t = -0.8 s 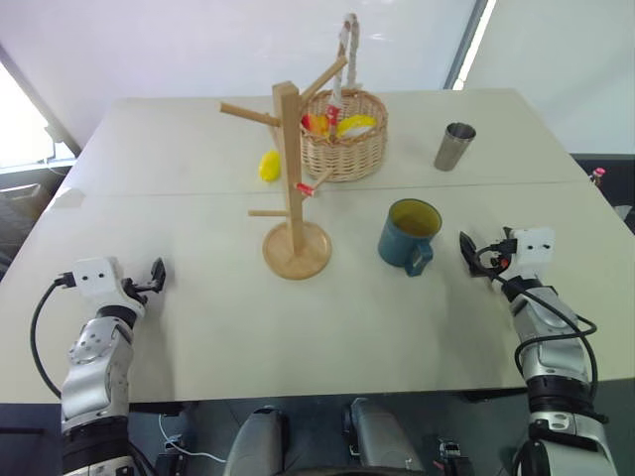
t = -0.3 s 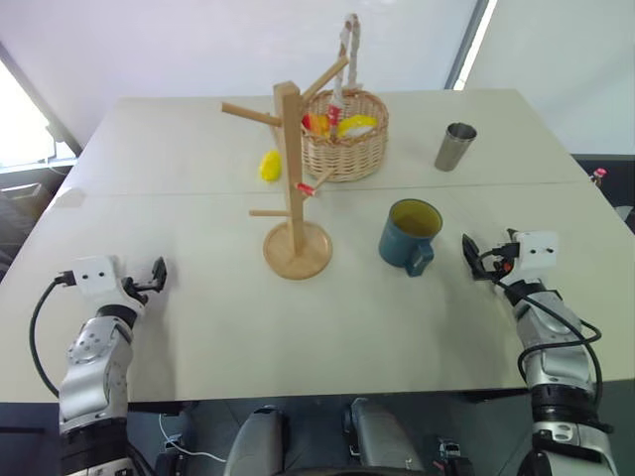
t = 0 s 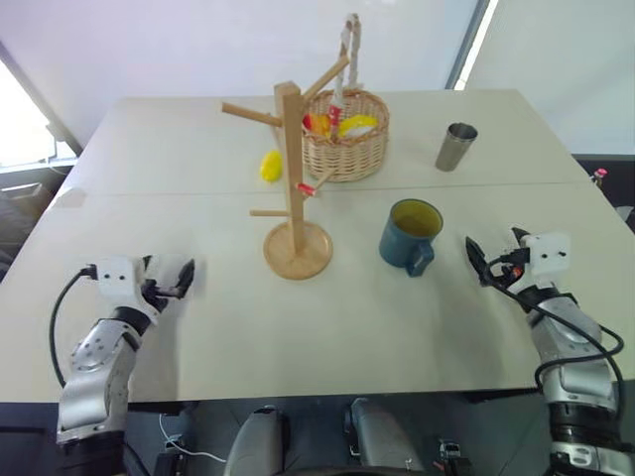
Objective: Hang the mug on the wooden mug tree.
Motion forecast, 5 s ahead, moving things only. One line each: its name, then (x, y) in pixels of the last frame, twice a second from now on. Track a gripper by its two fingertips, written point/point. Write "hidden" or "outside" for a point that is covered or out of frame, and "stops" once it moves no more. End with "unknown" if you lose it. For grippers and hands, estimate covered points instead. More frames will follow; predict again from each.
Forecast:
blue mug with yellow-green interior: (410, 235) (410, 235) (410, 235) (410, 235) (421, 233) (424, 233) (423, 239) (422, 246) (395, 251) (352, 243) (309, 235)
left gripper: (193, 259)/(151, 256) (256, 292)/(224, 268) (301, 316)/(276, 277) (311, 326)/(289, 283) (316, 325)/(293, 281) (316, 324)/(294, 281) (317, 324)/(294, 280) (318, 323)/(295, 278) (309, 316)/(286, 273) (287, 299)/(262, 260) (264, 283)/(238, 247)
right gripper: (466, 236)/(512, 227) (419, 277)/(457, 257) (392, 288)/(410, 273) (400, 270)/(404, 267) (434, 258)/(439, 256) (431, 263)/(455, 258) (433, 260)/(454, 256) (439, 255)/(449, 252) (417, 240)/(422, 236) (370, 214)/(373, 209) (322, 188)/(323, 182)

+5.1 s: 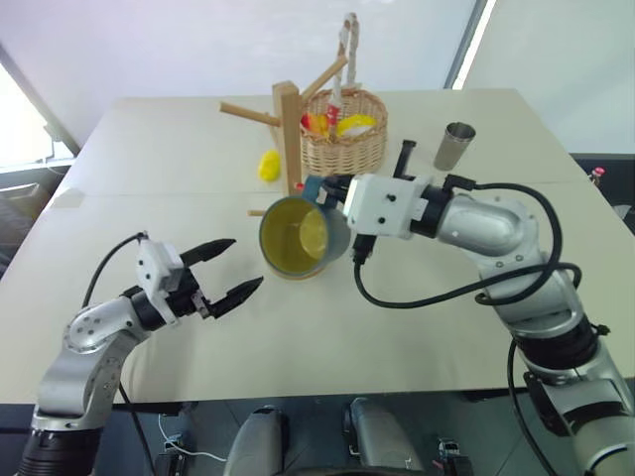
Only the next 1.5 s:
left gripper: (264, 277)/(236, 240) (263, 267)/(234, 231) (261, 263)/(231, 228) (256, 261)/(225, 230)
right gripper: (319, 184)/(321, 178) (317, 194)/(326, 166) (334, 201)/(352, 151) (359, 210)/(387, 156)

